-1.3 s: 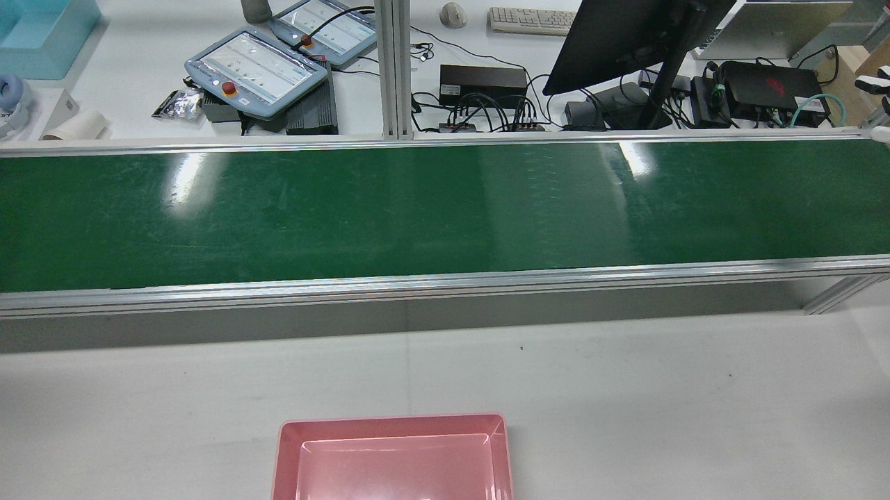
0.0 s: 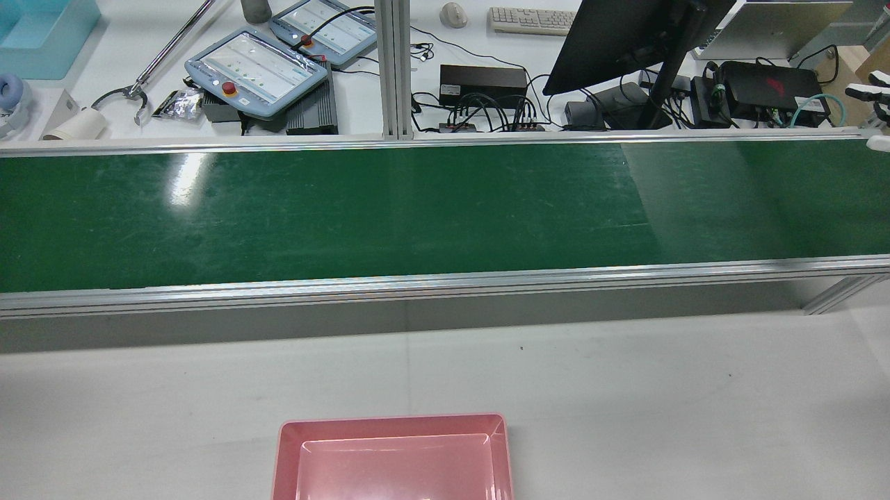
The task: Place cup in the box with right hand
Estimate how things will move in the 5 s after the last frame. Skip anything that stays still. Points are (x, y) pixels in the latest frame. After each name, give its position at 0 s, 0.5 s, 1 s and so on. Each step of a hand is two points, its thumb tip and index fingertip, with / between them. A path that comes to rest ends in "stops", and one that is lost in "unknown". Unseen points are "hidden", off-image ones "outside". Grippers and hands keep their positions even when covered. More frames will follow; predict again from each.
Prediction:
light blue plastic cup: hidden (43, 183) (96, 182) (165, 180) (261, 176) (324, 174) (387, 172) (497, 169) (552, 168) (622, 166) (674, 165)
right robot hand: (869, 142)/(848, 87) (859, 142)/(841, 91) (821, 137)/(805, 82) (775, 132)/(760, 69) (717, 159)/(703, 96) (704, 171)/(688, 108) (700, 171)/(685, 110) (696, 167)/(683, 110) (696, 175)/(680, 115) (692, 182)/(675, 121) (690, 187)/(670, 125)

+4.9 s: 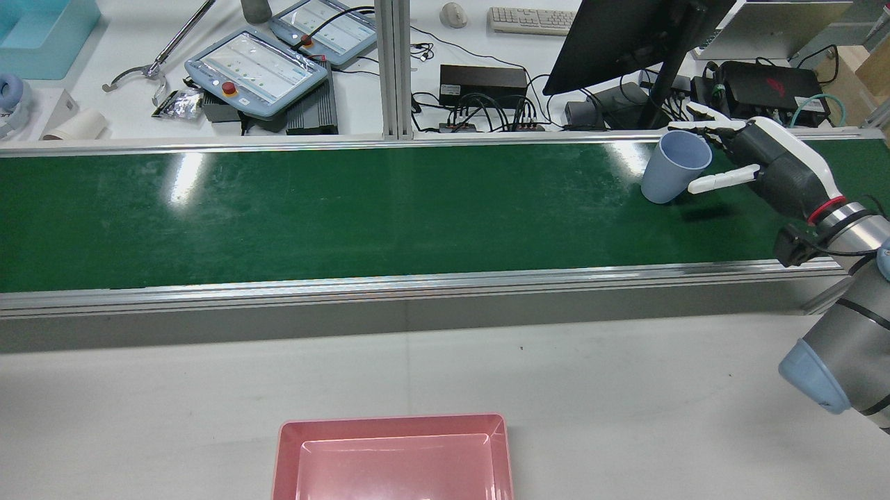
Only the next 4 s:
light blue plastic cup: (674, 165) (686, 162) (695, 161) (614, 235) (532, 310) (502, 354) (469, 391) (427, 433) (403, 457)
right robot hand: (690, 187)/(670, 125) (684, 186)/(666, 134) (672, 188)/(656, 149) (591, 271)/(560, 222) (510, 354)/(464, 295) (479, 405)/(431, 340) (443, 460)/(396, 365) (484, 361)/(426, 306) (512, 296)/(446, 268)

